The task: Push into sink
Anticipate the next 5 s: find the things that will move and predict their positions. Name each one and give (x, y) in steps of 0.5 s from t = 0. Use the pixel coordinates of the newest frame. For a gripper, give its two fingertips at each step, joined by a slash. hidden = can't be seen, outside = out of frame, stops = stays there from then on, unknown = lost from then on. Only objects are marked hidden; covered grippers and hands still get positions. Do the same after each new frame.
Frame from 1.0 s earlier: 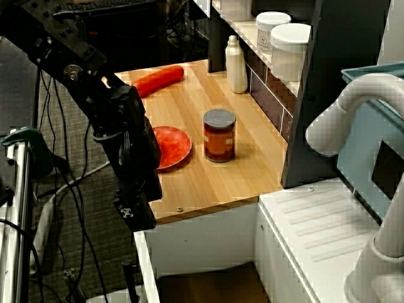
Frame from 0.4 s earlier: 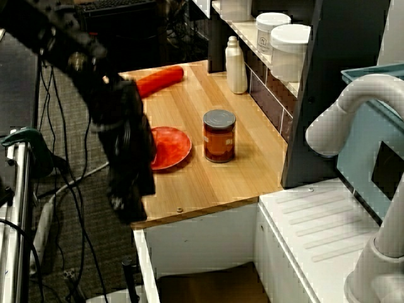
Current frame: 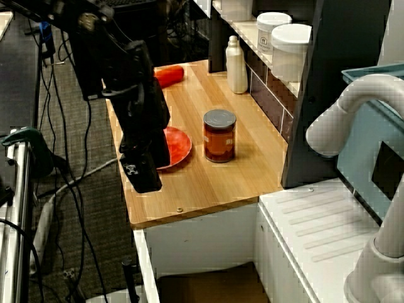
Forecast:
orange-labelled can with grey lid: (220, 136) (220, 136) (220, 136) (220, 136) (220, 136) (220, 136) (220, 136) (220, 136) (220, 136) (231, 163) (240, 211)
black robot gripper: (150, 191)/(150, 177) (164, 168)/(164, 155) (175, 145)/(174, 134) (188, 118)/(187, 108) (187, 99)/(187, 90) (193, 102)/(191, 93) (198, 105)/(195, 96) (204, 116)/(194, 105) (215, 123)/(203, 114) (223, 148)/(214, 139) (219, 175)/(214, 162)

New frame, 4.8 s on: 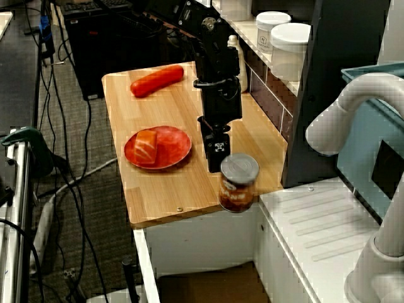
orange-labelled can with grey lid: (238, 183) (242, 252) (254, 291) stops
black robot gripper: (220, 171)/(214, 158) (218, 181)/(214, 168) (217, 190)/(214, 176) (207, 204)/(206, 189) (205, 207)/(205, 191) stops

